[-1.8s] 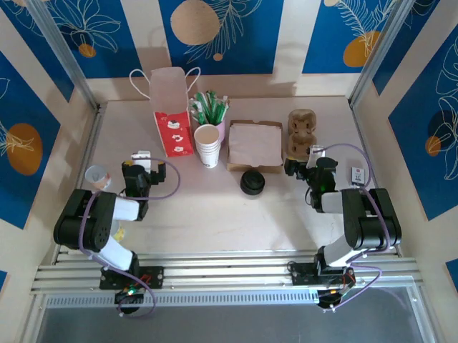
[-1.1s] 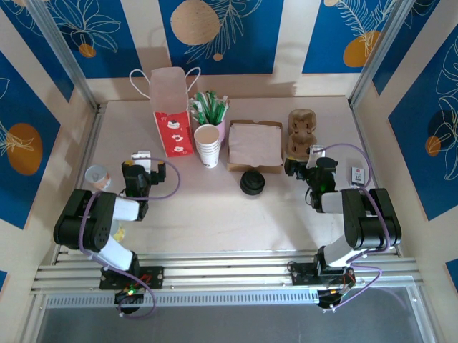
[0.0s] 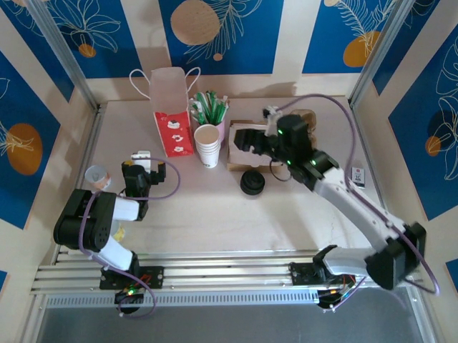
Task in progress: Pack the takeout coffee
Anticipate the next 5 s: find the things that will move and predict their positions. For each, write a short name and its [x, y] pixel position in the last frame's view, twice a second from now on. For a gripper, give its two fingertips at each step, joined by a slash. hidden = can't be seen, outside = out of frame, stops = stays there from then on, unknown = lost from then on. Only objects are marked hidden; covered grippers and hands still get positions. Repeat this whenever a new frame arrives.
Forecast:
white paper cup: [208, 140] [208, 140] [208, 140] [208, 140] [207, 140] [205, 139] [203, 138] [200, 136] [199, 137] [201, 142] [199, 145]
robot's left gripper: [133, 162]/[158, 162] [126, 156]/[152, 155] [113, 144]/[140, 136] [117, 154]/[144, 146] [120, 154]/[146, 147] [123, 154]/[149, 148] [125, 154]/[152, 149] [128, 154]/[155, 150] [130, 154]/[157, 151] [138, 151]/[161, 148] [169, 143]/[185, 140]
robot's right gripper: [238, 134]/[255, 134] [210, 130]/[225, 129] [214, 127]/[224, 126] [214, 131]/[221, 130] [216, 130]/[218, 130] [215, 130]/[216, 130] [212, 128]/[213, 128] [213, 123]/[214, 123] [210, 128]/[210, 128] [211, 132]/[212, 132] [209, 135]/[209, 135]

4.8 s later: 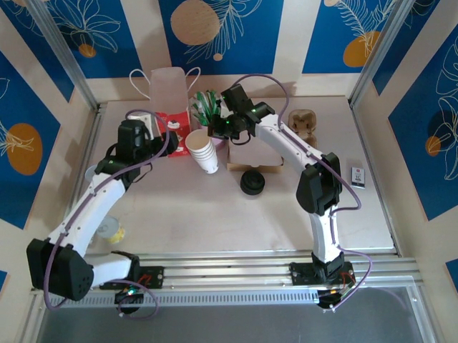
white paper cup: [200, 144] [199, 145] [198, 146] [200, 146] [199, 146] [201, 145] [202, 141] [201, 126] [201, 145] [202, 185] [207, 211]
robot's left gripper: [155, 140]/[174, 137] [181, 152]/[193, 150] [185, 148]/[192, 147] [187, 146]/[190, 146] [187, 146]/[187, 146] [189, 144]/[189, 144] [188, 138]/[188, 138] [185, 123]/[185, 123] [179, 112]/[179, 112] [185, 171]/[185, 171] [196, 200]/[196, 200]
robot's right gripper: [210, 134]/[210, 134] [209, 137]/[209, 137] [209, 138]/[209, 138] [209, 137]/[209, 137] [209, 138]/[209, 138] [208, 132]/[217, 134] [218, 149]/[226, 152] [220, 147]/[228, 149] [229, 145]/[237, 147] [241, 163]/[258, 164] [244, 179]/[262, 177]

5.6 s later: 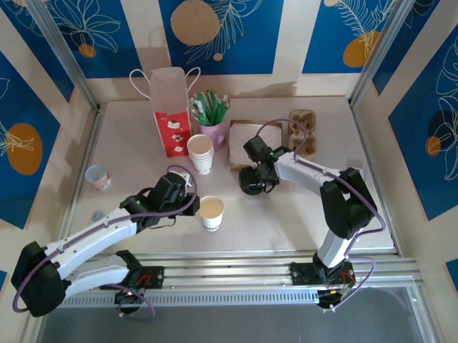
black cup lid: [253, 181] [253, 181] [252, 182] [251, 184] [250, 187] [249, 188] [249, 185] [247, 182] [235, 190] [217, 205] [207, 213]
robot's left gripper: [199, 202]/[199, 202] [184, 191]/[199, 192] [162, 183]/[184, 188] [142, 179]/[169, 187] [139, 183]/[167, 191] stops
robot's right gripper: [246, 183]/[266, 180] [247, 183]/[264, 180] [248, 182]/[262, 180] [247, 180]/[261, 178] [247, 189]/[262, 186] [244, 189]/[261, 186] [245, 187]/[259, 184] [246, 183]/[260, 179] [235, 193]/[249, 188] [217, 211]/[229, 202] [207, 216]/[219, 206]

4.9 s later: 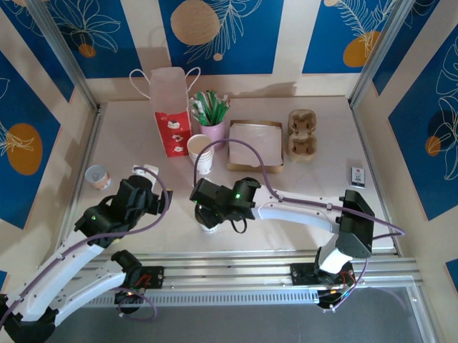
robot's left gripper: [138, 183]/[165, 190] [137, 183]/[165, 190] [138, 183]/[165, 191] [138, 184]/[165, 191] [138, 183]/[166, 190] [162, 192]/[185, 198] [162, 196]/[186, 196] [138, 184]/[165, 184] stops
robot's right gripper: [207, 216]/[219, 206] [202, 218]/[214, 207] [202, 220]/[214, 208] [205, 220]/[217, 209] [207, 221]/[219, 211] [207, 219]/[220, 210] [210, 221]/[222, 211] [211, 222]/[224, 211] [209, 224]/[225, 211] [210, 223]/[223, 212] [221, 216]/[237, 206]

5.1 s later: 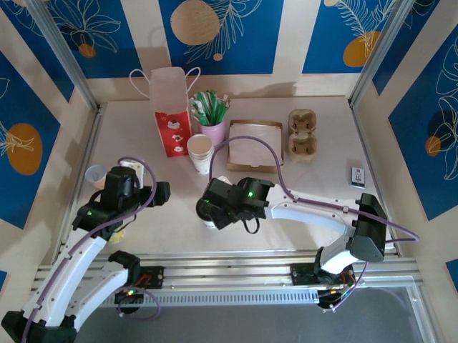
white paper cup: [210, 213] [210, 213] [210, 212] [211, 213] [211, 213] [213, 212] [237, 205] [278, 186] [294, 180] [303, 178] [307, 177]
black cup lid: [209, 209] [209, 208] [210, 208] [210, 208] [210, 209] [212, 208] [237, 201] [281, 182] [297, 175] [306, 172] [309, 170]
robot's right gripper: [220, 216]/[237, 205] [200, 216]/[224, 200] [197, 212]/[219, 196] [201, 213]/[220, 199] [203, 213]/[220, 200] [204, 213]/[219, 201] [227, 204]/[243, 195] [274, 184]/[293, 181] [301, 169]/[319, 171] [303, 168]/[322, 172] [300, 161]/[322, 165]

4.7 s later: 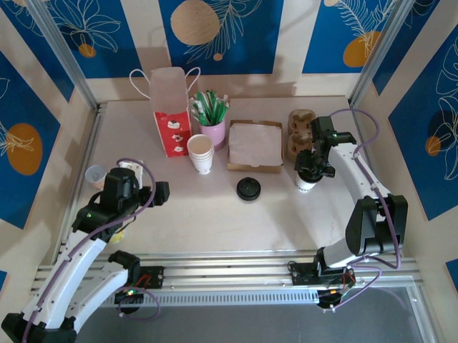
cardboard cup carrier: [302, 134] [302, 134] [302, 134] [302, 134] [302, 134] [302, 134] [301, 133] [301, 132] [302, 129] [302, 125] [298, 107]
robot's right gripper: [301, 169]/[322, 172] [305, 147]/[327, 152] [306, 133]/[321, 140] [311, 121]/[322, 129] [309, 122]/[317, 128] [311, 123]/[315, 126] [308, 127]/[311, 129] [308, 126]/[311, 127] [307, 126]/[308, 127] [311, 120]/[312, 120] [313, 102]/[313, 102]

